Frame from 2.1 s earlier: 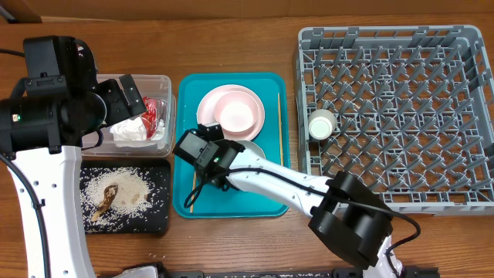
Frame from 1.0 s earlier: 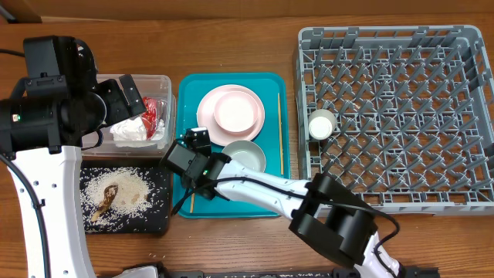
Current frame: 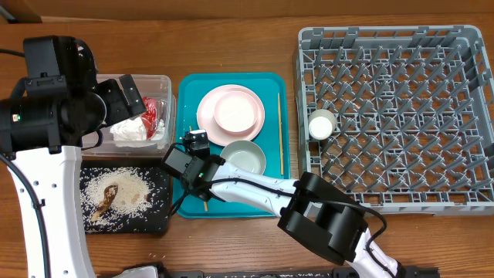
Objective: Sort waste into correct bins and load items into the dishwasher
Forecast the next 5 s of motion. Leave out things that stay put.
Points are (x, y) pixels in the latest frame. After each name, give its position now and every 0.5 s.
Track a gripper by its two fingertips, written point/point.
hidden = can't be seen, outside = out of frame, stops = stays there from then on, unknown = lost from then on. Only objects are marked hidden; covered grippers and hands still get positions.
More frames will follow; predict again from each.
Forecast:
wooden chopstick: (198, 168) (207, 153) (229, 134) (302, 105) (345, 99) (367, 100) (362, 103) (359, 109) (357, 118) stops
robot's right gripper: (200, 167)/(200, 167) (199, 156)/(199, 156) (236, 132)/(236, 132) (309, 108)/(309, 108) (348, 104)/(348, 104) (369, 100)/(369, 100) (362, 104)/(362, 104) (359, 108)/(361, 108) (358, 108)/(362, 108) (332, 95)/(339, 96) (283, 103)/(290, 104)

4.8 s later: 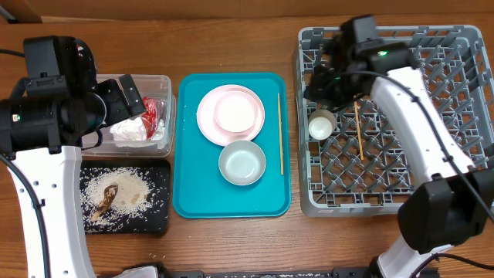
wooden chopstick: (280, 134) (280, 134) (280, 134) (280, 134) (280, 134) (280, 134) (280, 134) (278, 134) (277, 134) (284, 130) (303, 103)
robot's right gripper: (302, 98)/(308, 99) (270, 111)/(278, 112) (274, 120)/(275, 120) (274, 131)/(278, 131) (272, 132)/(279, 131) (275, 135)/(282, 134) (273, 137)/(283, 136) (274, 137)/(279, 137) (277, 137)/(278, 137) (286, 132)/(286, 132) (307, 106)/(307, 106)

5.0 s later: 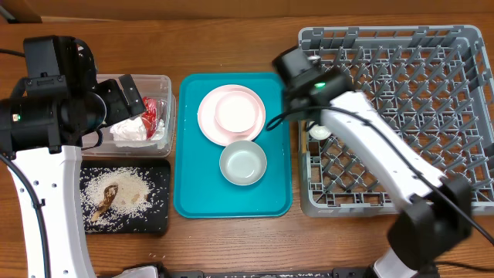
wooden chopstick: (303, 103) (325, 105) (347, 106) (354, 113) (345, 120) stops
robot's right gripper: (307, 106)/(307, 106) (372, 94)/(372, 94) (363, 104)/(364, 104) (356, 110)/(361, 109) (353, 110)/(361, 110) (318, 96)/(326, 97) (248, 140)/(259, 137) (223, 162)/(233, 157) (227, 169)/(237, 164) (222, 173)/(231, 168) (221, 179)/(231, 174)

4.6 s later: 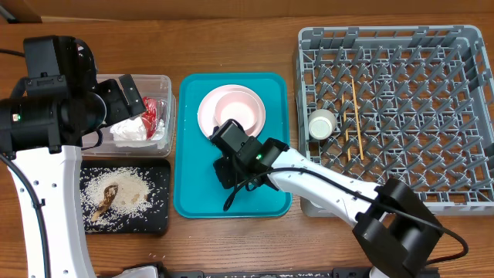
grey bowl: (243, 163) (243, 163) (243, 163) (246, 162) (255, 158) (256, 158) (259, 158) (261, 159) hidden (311, 73) (337, 62)
robot's right gripper: (220, 175)/(230, 170) (222, 180)/(232, 175) (227, 183)/(235, 178) (230, 183)/(236, 179) (240, 175)/(248, 170) (241, 172)/(244, 169) (244, 171)/(245, 171) (251, 174)/(251, 173) (243, 149)/(244, 149) (307, 76)/(307, 76) (340, 62)/(340, 62)

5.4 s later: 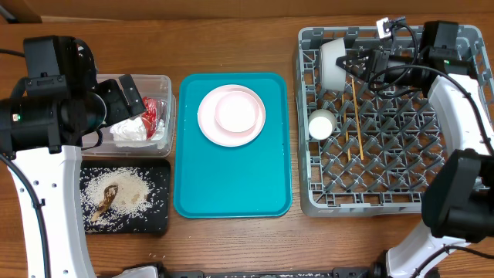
grey bowl: (333, 66) (338, 73) (340, 73) (346, 83) (353, 94) stops
robot's right gripper: (337, 64)/(337, 64) (343, 69)/(343, 69) (346, 70)/(346, 70) (364, 70)/(366, 73) (380, 72)/(383, 77) (381, 86)/(387, 92) (321, 84)/(329, 85) (228, 121)/(240, 113) (220, 121)/(232, 113) (212, 123)/(224, 115) (218, 127)/(224, 123)

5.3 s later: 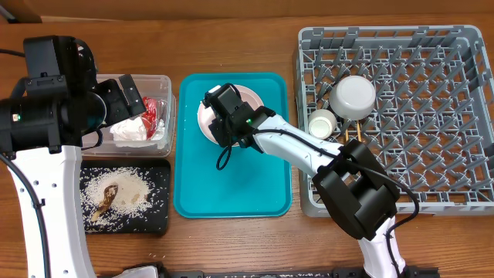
pink bowl: (236, 111) (236, 111) (234, 111) (257, 116) (296, 124) (335, 133) (355, 138) (362, 141) (362, 135) (364, 134) (369, 131)
robot's right gripper: (220, 127)/(224, 124) (224, 125)/(224, 124) (218, 124)/(218, 123) (241, 133)/(241, 133) (291, 132)/(291, 132) (330, 124)/(330, 124) (360, 131)/(360, 131) (364, 128)/(364, 128) (365, 124)/(365, 124) (366, 123)/(366, 123) (370, 120)/(370, 120)

